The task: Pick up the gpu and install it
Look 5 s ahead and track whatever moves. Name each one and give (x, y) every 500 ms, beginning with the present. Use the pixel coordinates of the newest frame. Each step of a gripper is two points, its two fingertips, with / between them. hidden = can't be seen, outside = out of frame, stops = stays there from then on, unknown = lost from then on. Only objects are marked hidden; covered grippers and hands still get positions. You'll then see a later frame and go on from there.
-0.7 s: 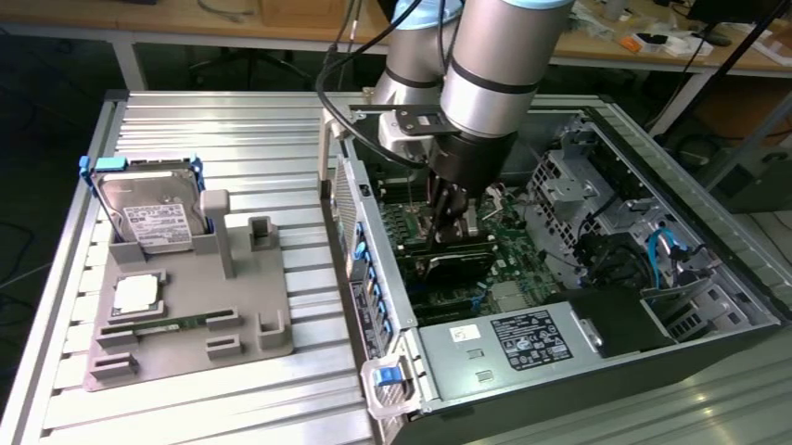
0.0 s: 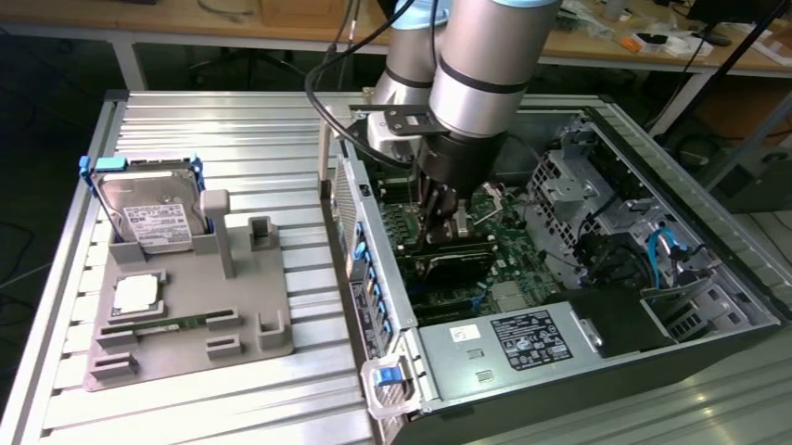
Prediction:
gripper: (427, 246)/(427, 246) (422, 246)/(422, 246) (412, 246)/(412, 246) (405, 246)/(405, 246) (399, 246)/(399, 246) (394, 246)/(394, 247) (390, 247)/(390, 247) (386, 247)/(386, 247) stops

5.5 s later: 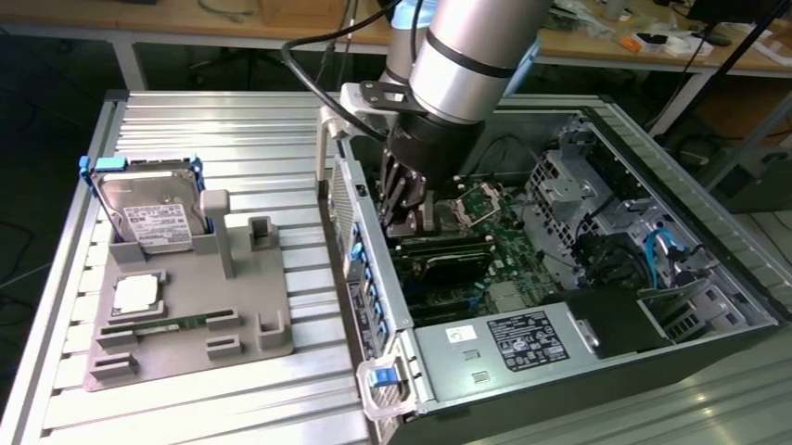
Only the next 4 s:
gripper: (384, 242)/(384, 242) (383, 244)/(383, 244) (382, 247)/(382, 248) (382, 246)/(382, 247) (384, 240)/(384, 240) (388, 240)/(388, 240) (397, 239)/(397, 240) (407, 240)/(407, 240) (409, 240)/(409, 240)

